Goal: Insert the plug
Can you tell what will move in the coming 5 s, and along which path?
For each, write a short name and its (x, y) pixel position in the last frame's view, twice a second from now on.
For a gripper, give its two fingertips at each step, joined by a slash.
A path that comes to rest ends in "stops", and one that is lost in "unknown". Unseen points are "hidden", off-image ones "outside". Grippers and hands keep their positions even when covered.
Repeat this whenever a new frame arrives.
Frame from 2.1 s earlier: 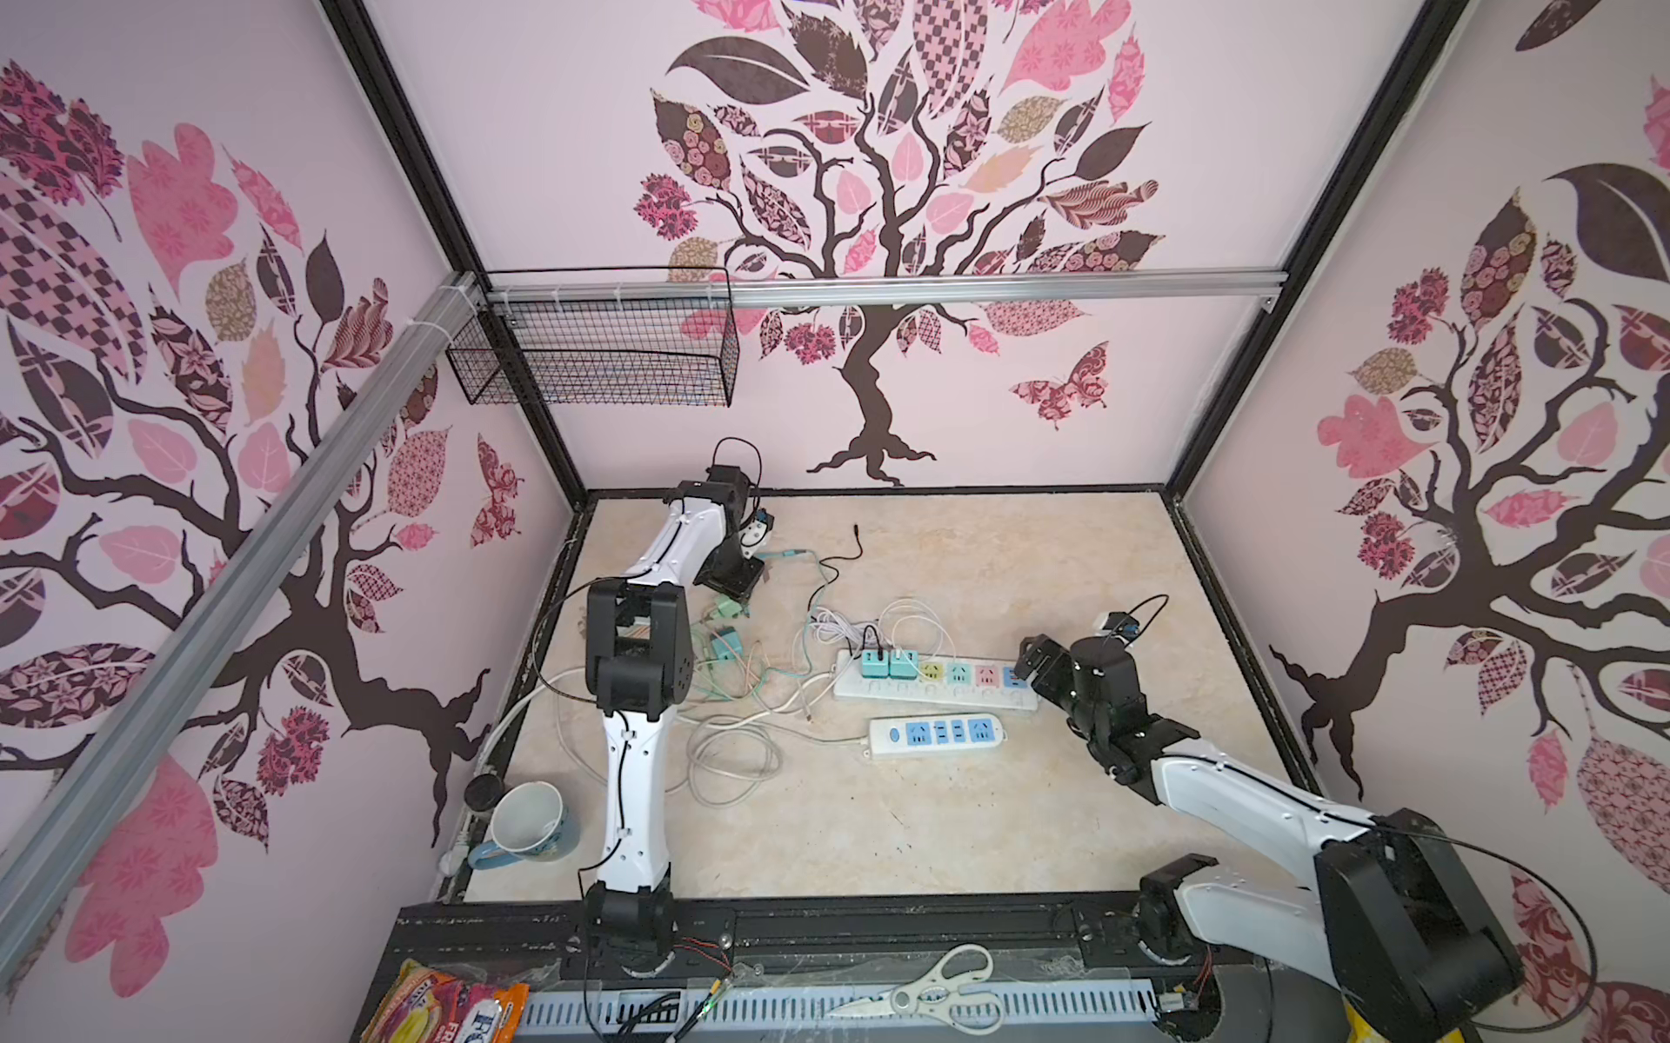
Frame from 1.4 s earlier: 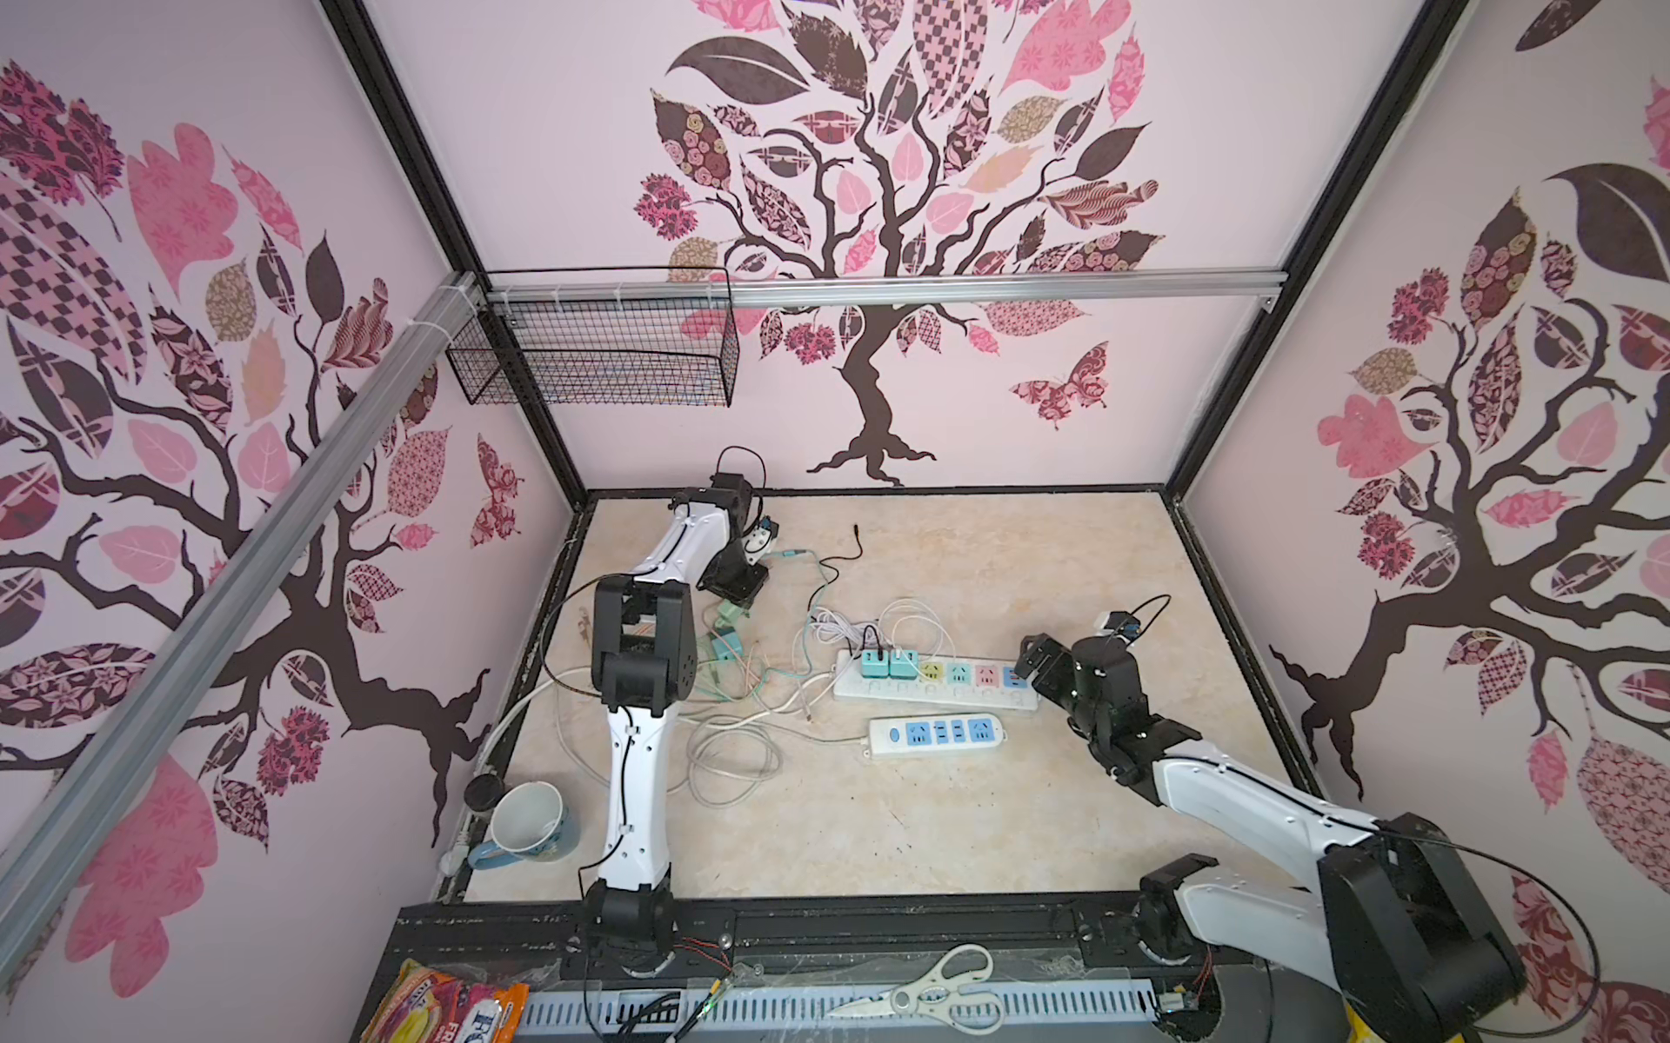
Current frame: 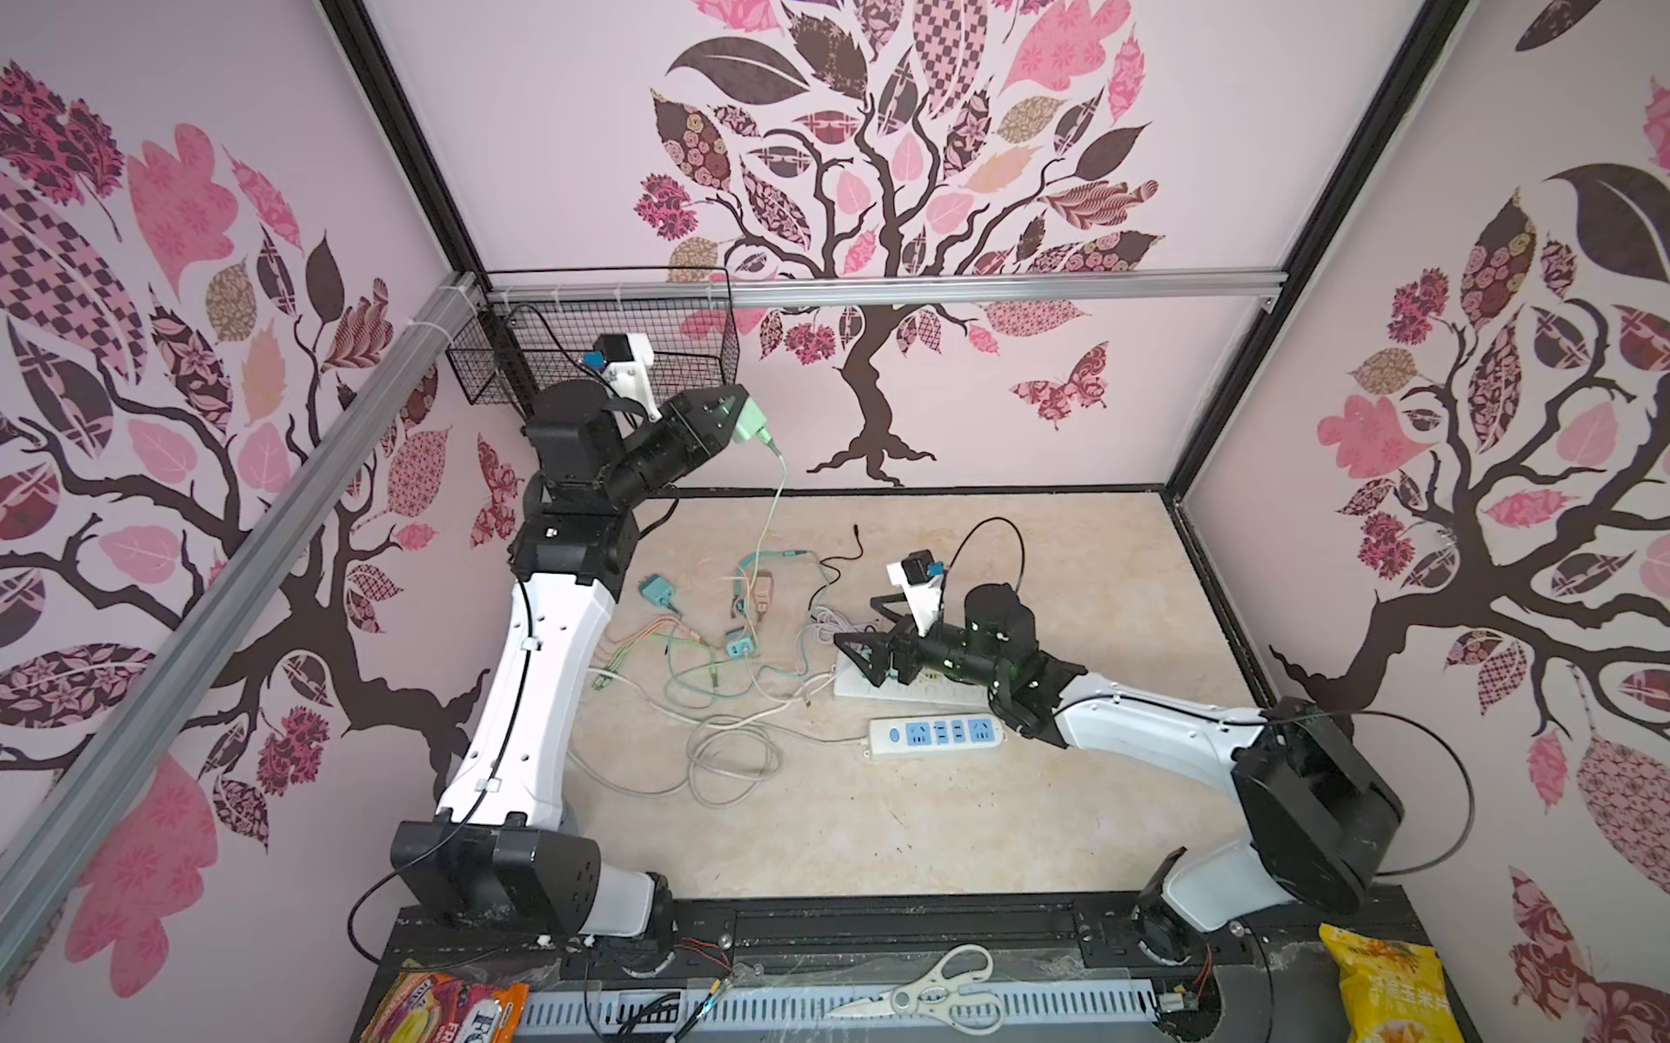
light green charger plug with cable: (749, 422) (710, 331) (697, 367) (706, 396) (684, 415) (655, 436) (625, 458) hidden hidden hidden hidden
robot's left gripper: (733, 399)/(743, 392) (683, 297)/(696, 294) (675, 335)/(688, 333) (677, 369)/(691, 366) (655, 382)/(671, 379) (568, 398)/(588, 391) (581, 421)/(601, 413) (582, 405)/(602, 396) (585, 405)/(605, 396) (577, 408)/(598, 400) (552, 411)/(574, 402)
robot's right gripper: (835, 637)/(871, 603) (786, 596)/(817, 562) (758, 622)/(785, 580) (714, 585)/(738, 552) (729, 576)/(730, 574) (742, 383)/(744, 381) (757, 471)/(759, 470) (793, 578)/(835, 562) (780, 609)/(819, 612) (762, 609)/(770, 609) (770, 514)/(773, 512)

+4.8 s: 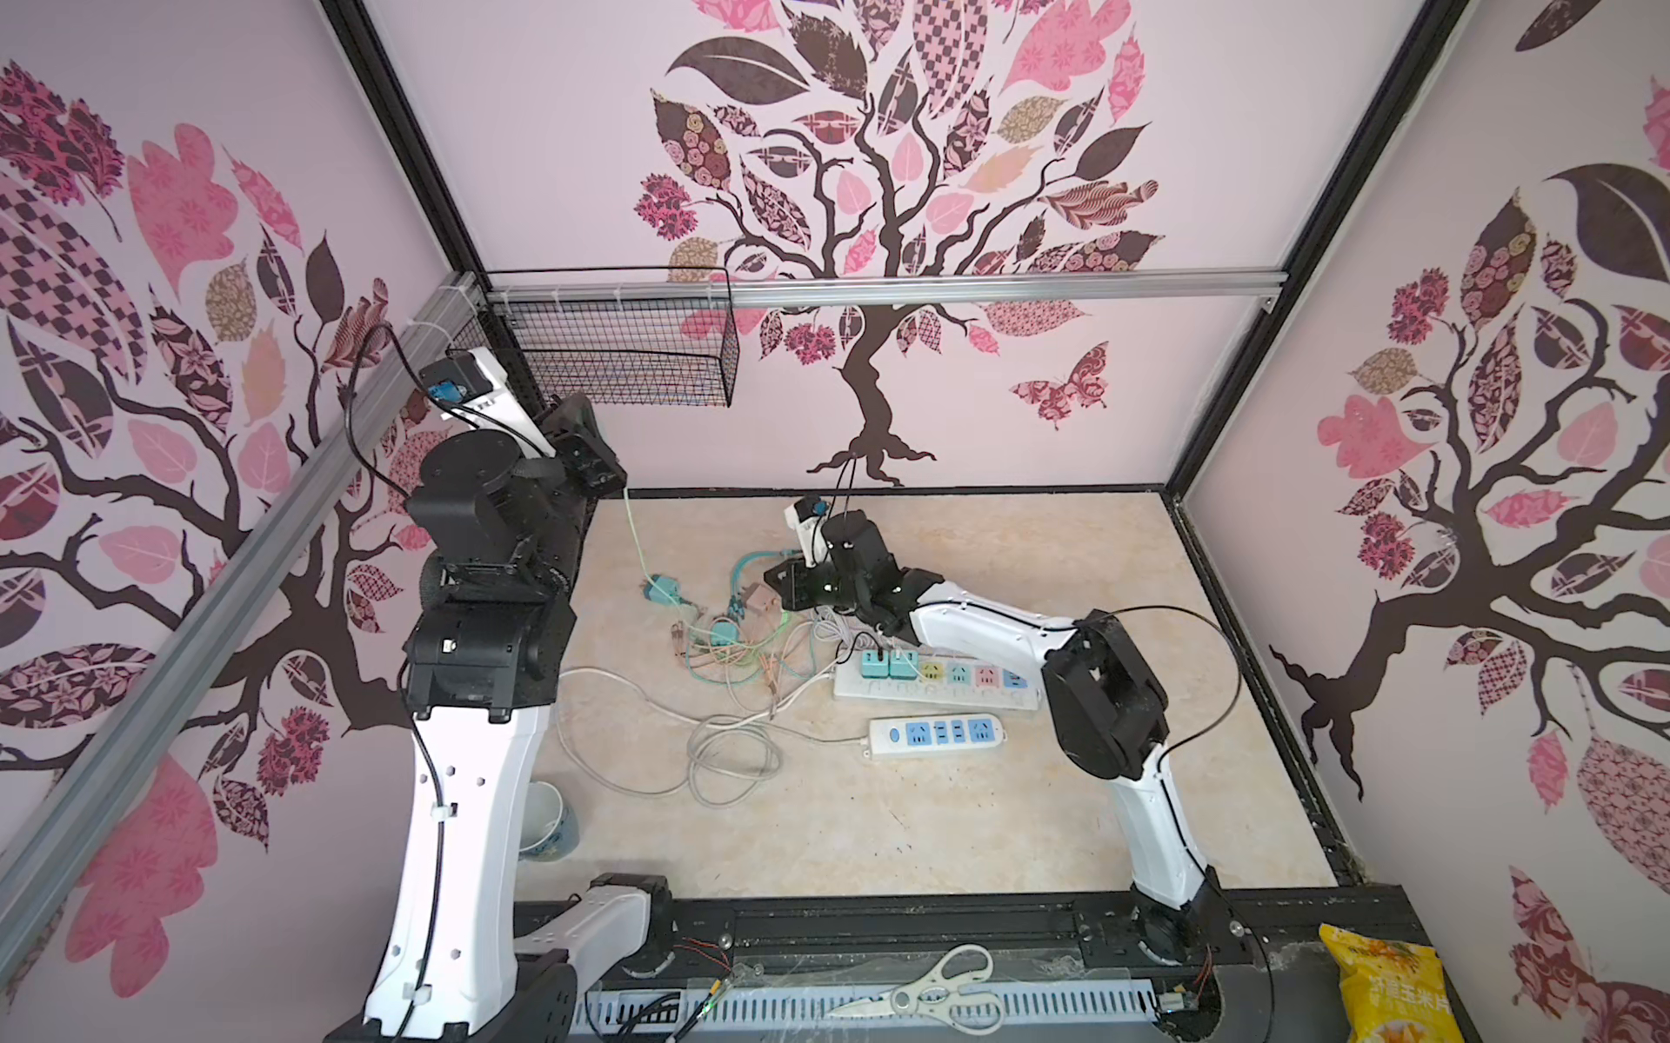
light green charger plug with cable: hidden hidden hidden hidden (959, 495) (965, 490) (960, 493) (958, 482) (963, 456) (971, 446) (976, 446)
robot's left gripper: (560, 410)/(581, 401) (562, 415)/(584, 407) (771, 421)/(789, 419) (914, 441)/(929, 439) (948, 487)/(960, 482) (952, 476)/(963, 469) (949, 476)/(958, 467) (944, 470)/(950, 460) (948, 447)/(950, 436) (960, 436)/(959, 426) (963, 436)/(962, 427)
robot's right gripper: (765, 573)/(768, 573) (826, 429)/(829, 428) (1036, 389)/(1040, 389) (1141, 426)/(1144, 427) (1092, 497)/(1131, 511) (1091, 520)/(1135, 550) (1055, 535)/(1079, 568) (1034, 553)/(1035, 581) (996, 519)/(991, 540) (985, 462)/(981, 479) (988, 452)/(984, 463)

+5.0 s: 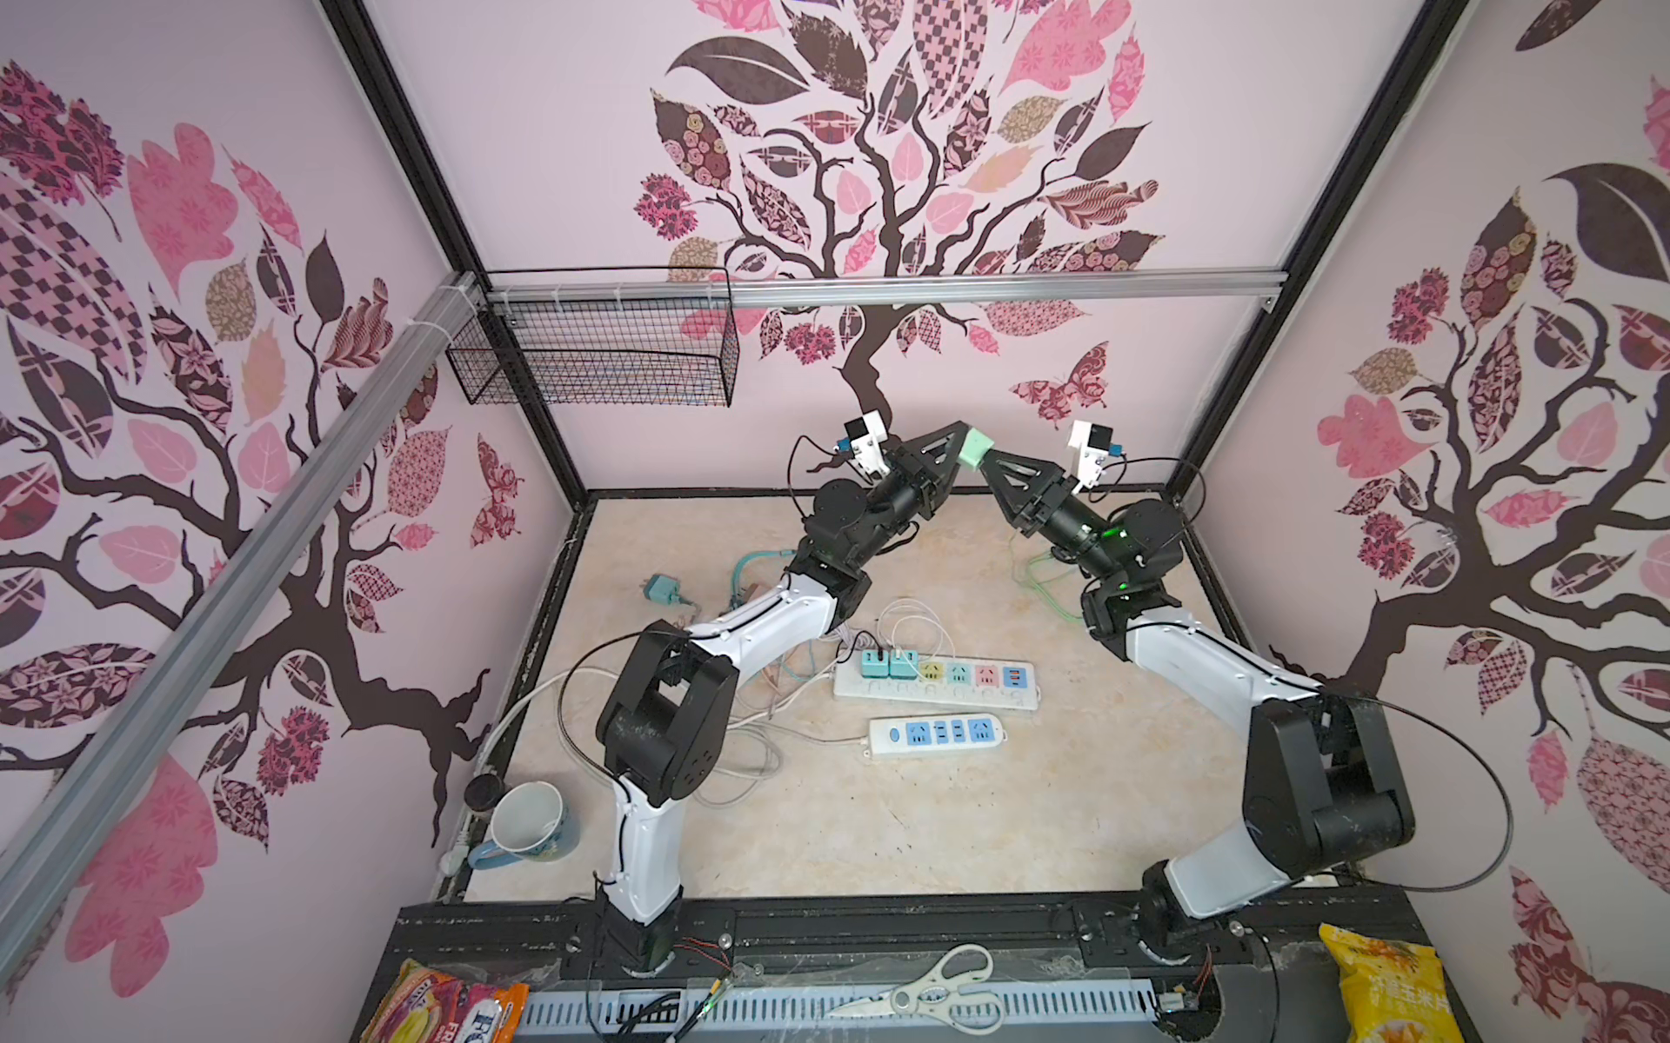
light green charger plug with cable: (976, 446) (986, 473) (995, 500) (1005, 527) (1009, 574) (1007, 602) (1007, 610) (1007, 612) (996, 611) (972, 608) (963, 621)
robot's left gripper: (963, 436)/(962, 427) (969, 442)/(970, 434) (970, 457)/(975, 442) (902, 518)/(950, 507) (832, 571)/(893, 581) (849, 609)/(891, 623) (876, 607)/(909, 621) (884, 613)/(895, 618) (862, 562)/(863, 562) (842, 569)/(842, 569) (826, 581)/(827, 581)
robot's right gripper: (988, 452)/(984, 463) (983, 450)/(980, 457) (983, 467)/(983, 473) (1010, 530)/(1019, 535) (1011, 598)/(1022, 603) (1009, 606)/(1021, 611) (1011, 613)/(1024, 618) (1012, 617)/(1025, 622) (999, 611)/(1011, 613) (971, 614)/(982, 610) (970, 636)/(975, 621)

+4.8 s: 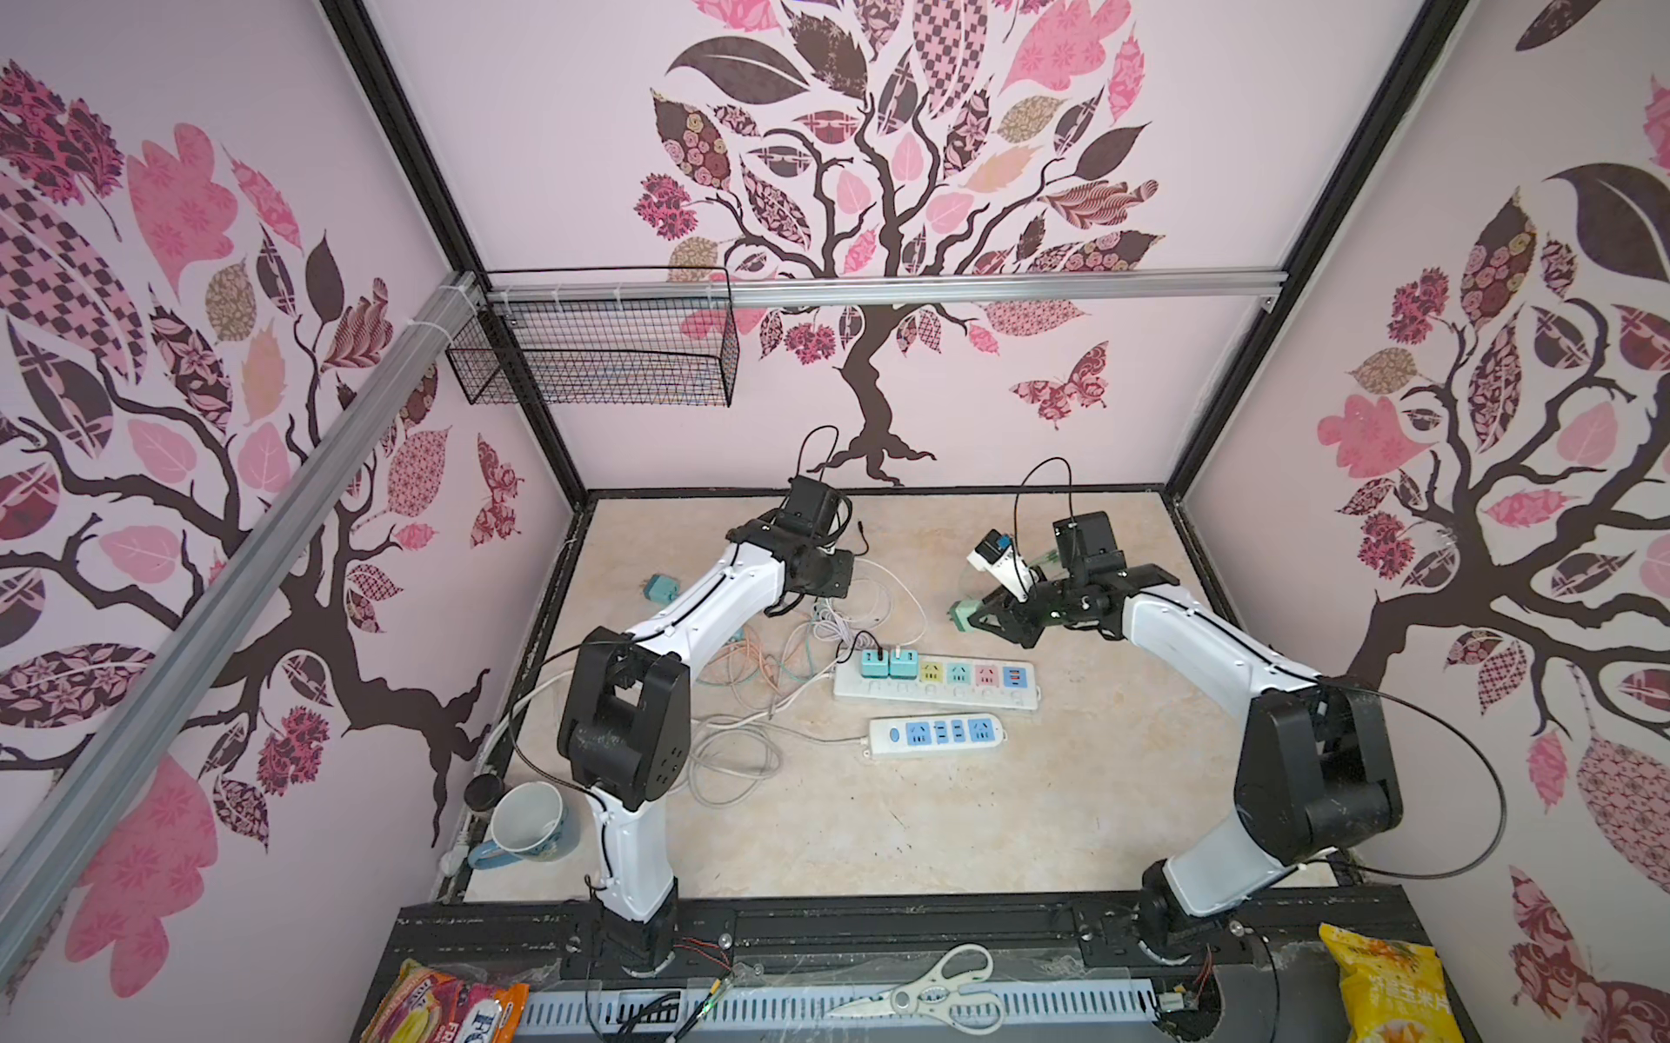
light green charger plug with cable: (965, 615) (958, 629) (952, 643) (945, 657) hidden hidden hidden (932, 668) stops
robot's left gripper: (831, 576)/(831, 576) (819, 586)/(820, 586) (818, 598)/(818, 598) (819, 599)/(820, 599) (818, 601)/(819, 600) (817, 599)/(817, 599) (820, 600)/(820, 600) (825, 598)/(826, 597) (857, 558)/(858, 558) (789, 531)/(838, 532) (711, 557)/(774, 547)
robot's right gripper: (970, 621)/(978, 609) (951, 658)/(952, 642) (940, 672)/(939, 656) (943, 671)/(942, 654) (936, 674)/(935, 657) (932, 682)/(931, 665) (938, 698)/(936, 657) (940, 658)/(975, 603) (969, 586)/(1031, 573) (991, 591)/(1056, 593) (1005, 588)/(1069, 596)

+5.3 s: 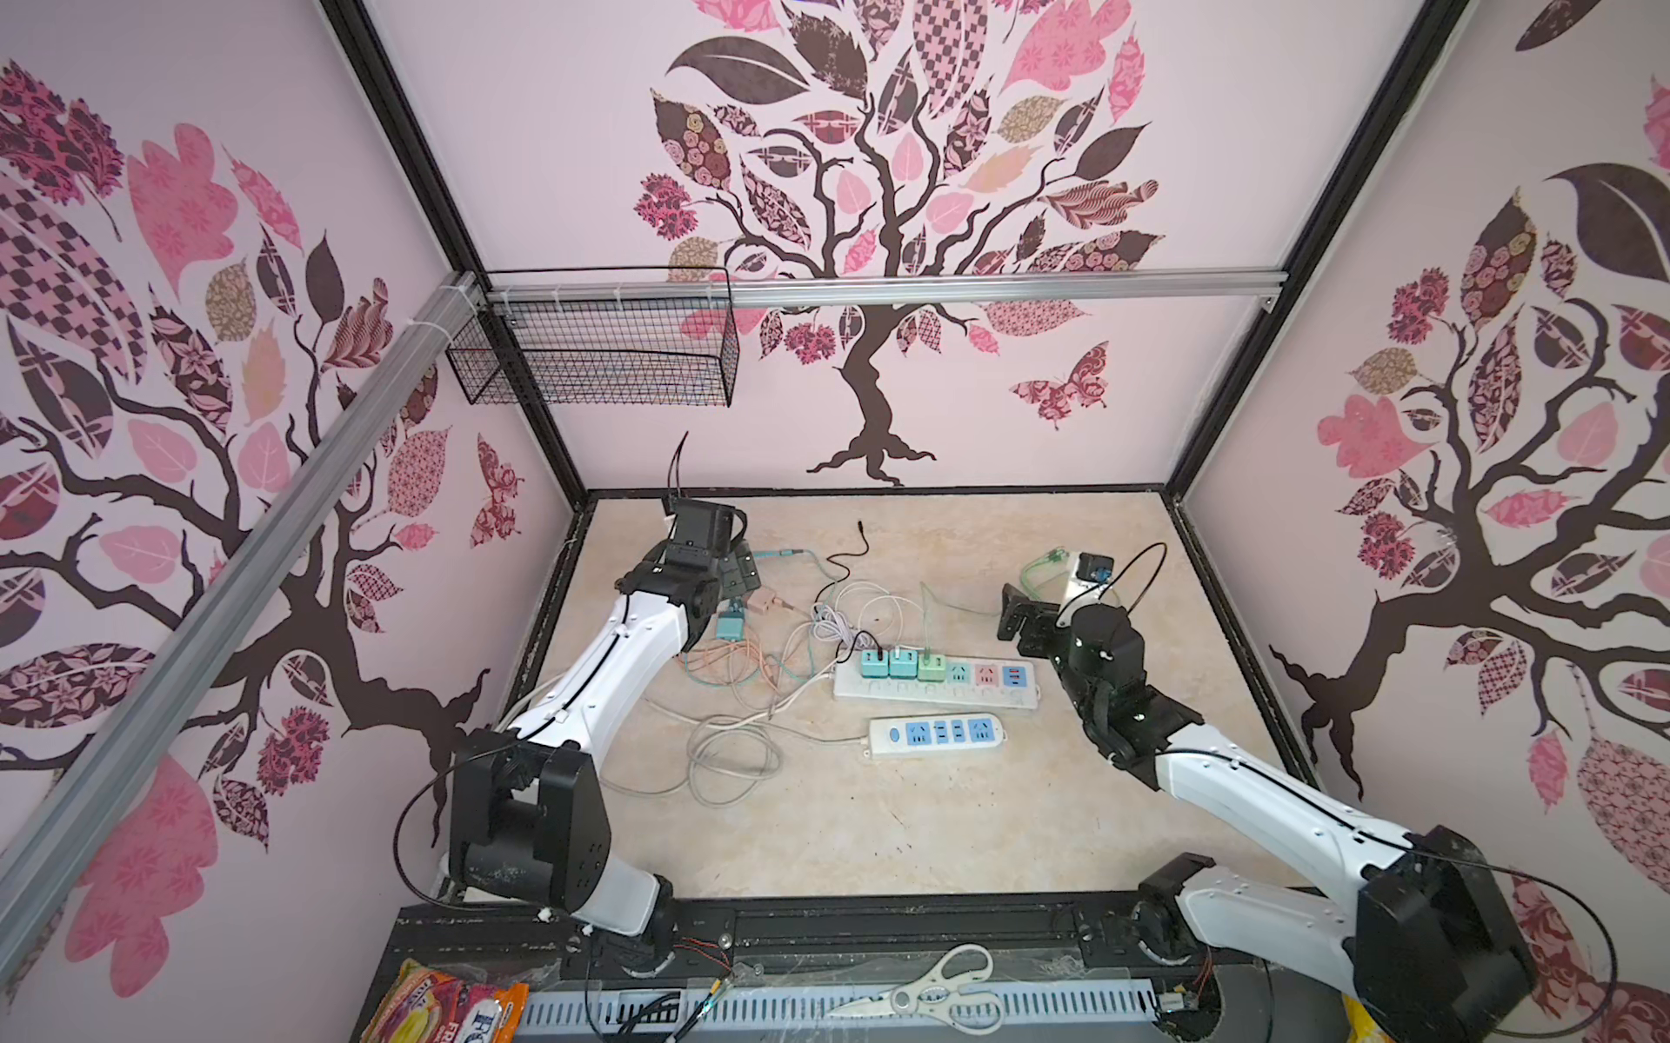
teal charger plug with teal cable: hidden hidden hidden (663, 589) (667, 586) (672, 584) (689, 572) (749, 537) (780, 543) (783, 538) (794, 538)
robot's left gripper: (673, 582)/(736, 563) (629, 626)/(682, 592) (622, 597)/(664, 566) (629, 595)/(663, 569) (634, 598)/(659, 576) (644, 594)/(660, 579) (662, 563)/(678, 547) (746, 518)/(763, 502) (771, 542)/(780, 519) stops
robot's right gripper: (1007, 587)/(1071, 595) (1005, 593)/(1069, 600) (1001, 601)/(1064, 605) (996, 605)/(1059, 606) (993, 607)/(1055, 607) (994, 607)/(1056, 606) (988, 606)/(1048, 608) (958, 595)/(1003, 592) (911, 587)/(947, 579) (860, 551)/(890, 544) (803, 537)/(830, 531)

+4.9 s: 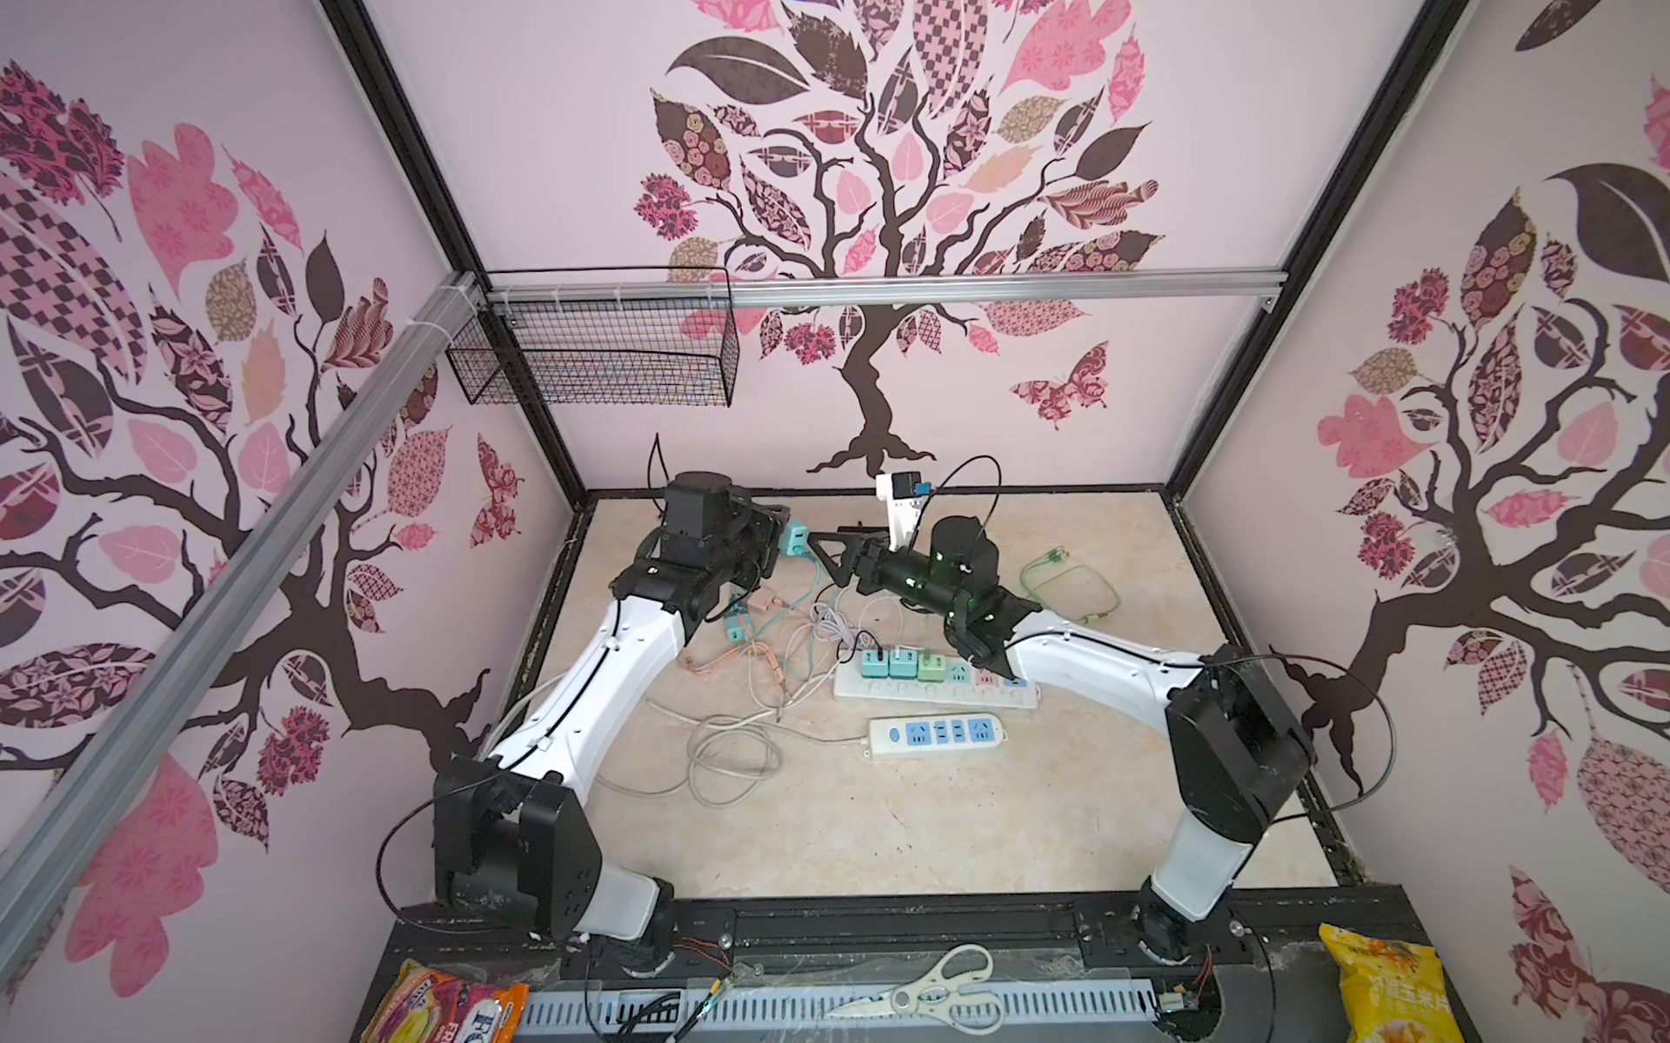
teal charger plug with teal cable: (793, 540) (796, 529) (796, 534) (818, 526) (877, 456) (887, 422) (971, 352) (932, 380) (955, 378) (950, 401) (949, 407)
teal charger plug with pink cable: (736, 628) (738, 631) (738, 631) (741, 631) hidden hidden hidden (731, 589) (701, 618) (690, 684) (701, 687)
robot's left gripper: (781, 537)/(787, 512) (782, 527)/(789, 503) (780, 528)/(786, 503) (729, 537)/(779, 502) (803, 602)/(861, 621) (795, 598)/(832, 606) (791, 607)/(819, 609) (609, 560)/(625, 552) (666, 498)/(684, 495) (623, 371)/(647, 369) (584, 235)/(610, 237)
robot's right gripper: (808, 538)/(836, 532) (786, 547)/(808, 540) (786, 531)/(798, 526) (825, 538)/(837, 535) (876, 464)/(888, 462) (885, 430)/(897, 426) (968, 371)/(981, 364) (928, 395)/(940, 388) (950, 389)/(966, 385) (944, 412)/(960, 408) (944, 417)/(960, 413)

